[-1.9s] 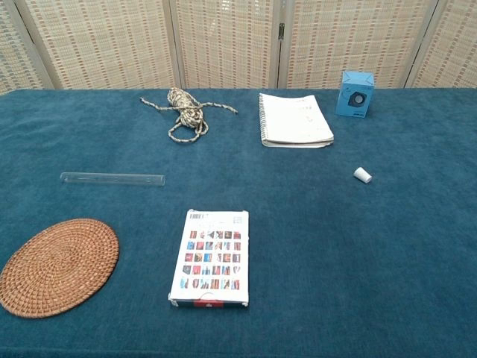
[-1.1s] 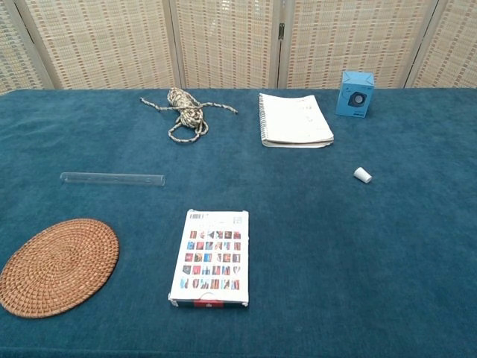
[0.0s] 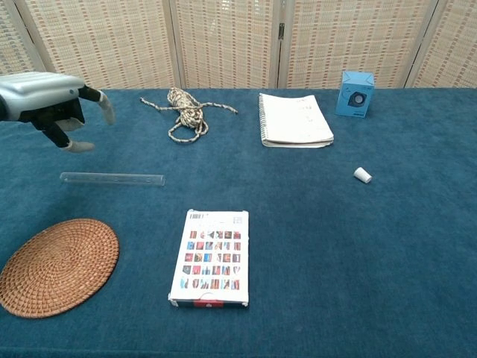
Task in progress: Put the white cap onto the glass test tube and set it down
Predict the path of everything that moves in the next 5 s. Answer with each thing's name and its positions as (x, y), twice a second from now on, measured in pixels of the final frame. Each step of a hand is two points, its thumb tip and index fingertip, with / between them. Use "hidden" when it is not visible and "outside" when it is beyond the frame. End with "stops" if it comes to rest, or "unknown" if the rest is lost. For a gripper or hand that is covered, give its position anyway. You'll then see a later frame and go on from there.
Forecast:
glass test tube: (113, 179) (113, 179) (113, 179) (113, 179) (113, 179) (112, 180) (112, 177) (119, 164) (123, 153) (123, 148) (122, 154)
left robot hand: (93, 147)/(112, 122) (114, 163)/(122, 150) (118, 179)/(126, 166) (122, 183)/(129, 171) (125, 186)/(130, 174) (125, 187)/(129, 175) (124, 183)/(128, 172) (128, 168)/(132, 158) (131, 158)/(135, 146) (131, 154)/(135, 142) (129, 159)/(134, 147)
right robot hand: outside outside outside outside outside outside outside outside (471, 107)/(421, 117) (425, 123)/(387, 134) (376, 151)/(352, 163)

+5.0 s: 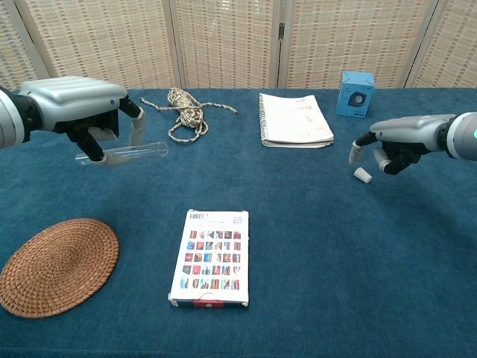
glass test tube: (122, 154) (121, 158) (124, 161) (125, 162) (127, 164) (130, 168) (128, 170) (127, 173) (127, 174) (131, 167) (148, 141)
white cap: (362, 175) (363, 176) (373, 181) (378, 181) (382, 182) (382, 182) (382, 182) (382, 182) (382, 182) (381, 171) (370, 118)
left robot hand: (129, 159)/(134, 147) (127, 163)/(133, 151) (131, 166)/(136, 154) (132, 168)/(137, 155) (133, 170)/(139, 157) (135, 173)/(141, 160) (134, 176)/(139, 163) (133, 178)/(139, 166) (133, 180)/(139, 167) (137, 172)/(142, 159) (152, 142)/(156, 129)
right robot hand: (376, 151)/(352, 163) (376, 155)/(355, 171) (388, 157)/(367, 175) (404, 148)/(382, 158) (416, 149)/(394, 142) (409, 166)/(391, 145) (392, 181)/(381, 167) (388, 183)/(379, 172) (384, 184)/(377, 174) (384, 173)/(378, 163) (374, 119)/(368, 108)

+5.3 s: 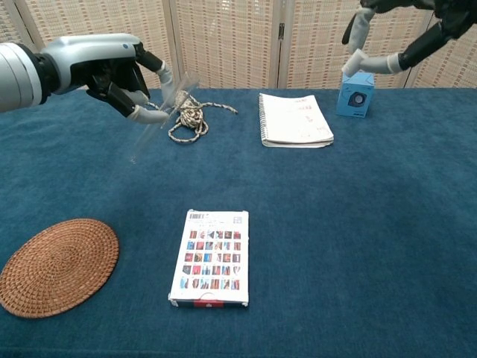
glass test tube: (165, 117) (181, 125) (199, 124) (213, 122) (216, 124) (217, 127) (217, 130) (218, 134) (218, 136) (211, 139) (179, 145)
white cap: (355, 63) (309, 45) (278, 53) (266, 56) (267, 63) (260, 71) (259, 73) (257, 79) (257, 82) (255, 92) (228, 123)
left robot hand: (167, 117)/(170, 104) (185, 123)/(186, 111) (204, 121)/(205, 109) (218, 120)/(219, 107) (222, 123)/(223, 110) (222, 125)/(223, 113) (223, 128)/(224, 116) (225, 129)/(226, 117) (226, 130)/(227, 118) (220, 135)/(220, 123) (190, 146)/(192, 135)
right robot hand: (361, 64)/(354, 51) (316, 46)/(308, 33) (284, 54)/(277, 42) (272, 57)/(265, 44) (273, 64)/(266, 51) (265, 72)/(259, 60) (264, 74)/(258, 62) (262, 80)/(255, 67) (261, 84)/(255, 72) (268, 101)/(254, 73) (307, 84)/(291, 51)

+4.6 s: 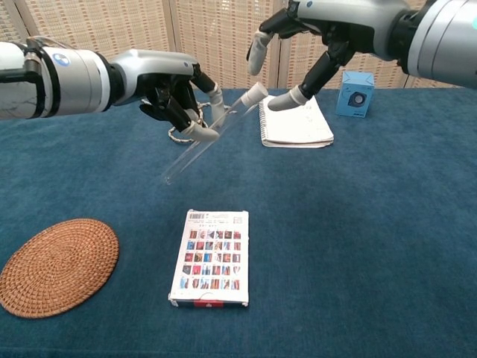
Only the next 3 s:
glass test tube: (209, 139) (172, 146) (152, 156) (154, 169) (157, 175) stops
white cap: (254, 95) (221, 130) (200, 159) (203, 176) (208, 181) stops
left robot hand: (218, 136)/(218, 124) (183, 149)/(185, 138) (161, 162)/(165, 151) (163, 172)/(169, 161) (162, 164)/(172, 152) (102, 133)/(115, 116) outside
right robot hand: (270, 105)/(253, 73) (317, 79)/(301, 45) (348, 72)/(333, 38) (364, 78)/(352, 47) (391, 76)/(378, 46) outside outside

